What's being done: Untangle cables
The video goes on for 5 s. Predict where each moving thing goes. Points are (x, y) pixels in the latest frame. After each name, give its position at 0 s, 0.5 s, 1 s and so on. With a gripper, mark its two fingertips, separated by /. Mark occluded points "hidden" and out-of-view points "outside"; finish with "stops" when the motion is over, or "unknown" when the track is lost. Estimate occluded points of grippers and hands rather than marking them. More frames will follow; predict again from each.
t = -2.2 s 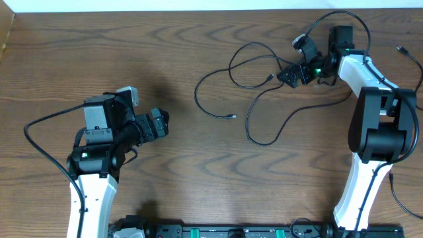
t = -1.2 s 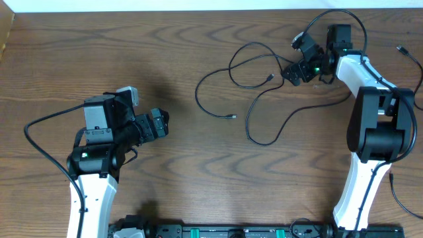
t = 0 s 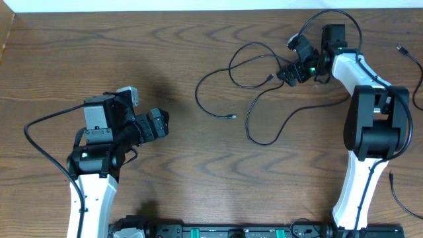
long black cable: (270, 91) (269, 97) (271, 103) (272, 110) (273, 114) (275, 94) (283, 71) (306, 72) (350, 78) (354, 86) (355, 89)
robot's right gripper: (279, 76)/(296, 64) (283, 86)/(298, 76) (284, 96)/(298, 85) (291, 96)/(291, 96) (285, 96)/(285, 96) (287, 32)/(287, 32) outside outside outside outside outside

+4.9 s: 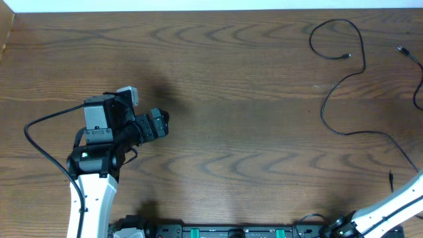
long black cable: (355, 89) (355, 89) (355, 89) (355, 89) (355, 90) hidden hidden hidden (420, 140) (414, 127) (414, 127)
robot's right gripper: outside outside (390, 36)/(419, 53) (341, 60)/(365, 77) (341, 79)/(341, 79) (372, 48)/(372, 48) outside outside outside outside outside

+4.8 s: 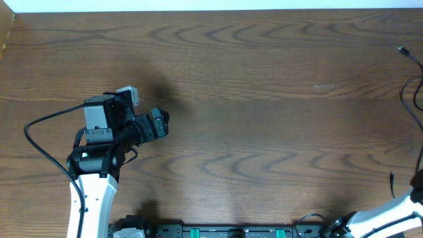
robot's right gripper: outside (376, 19)/(410, 34) (286, 35)/(320, 36) (266, 41)/(300, 40) (266, 41)/(300, 40) (266, 41)/(300, 40) (266, 41)/(300, 40) (266, 41)/(300, 40) (263, 43)/(296, 41) stops

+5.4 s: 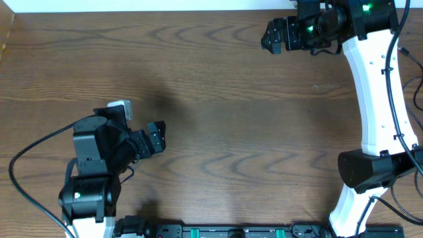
robot's left gripper: (132, 128)/(164, 123) (128, 123)/(161, 121) (127, 119)/(161, 123) (130, 125)/(167, 133) (131, 132)/(166, 137) (127, 133)/(162, 136) stops

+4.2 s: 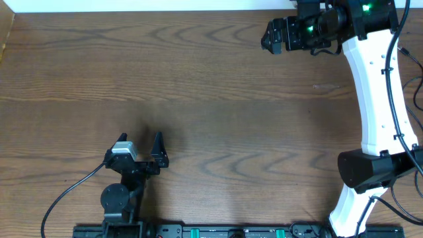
robot's right gripper: (263, 43)/(296, 41) (262, 43)/(295, 41) (266, 44)/(300, 42) (255, 42)/(290, 36) (264, 36)/(301, 31) (288, 75)/(324, 74) (296, 93)/(331, 91) (309, 111)/(345, 110) (326, 119)/(363, 123) (328, 129)/(365, 134) (318, 134)/(357, 130)

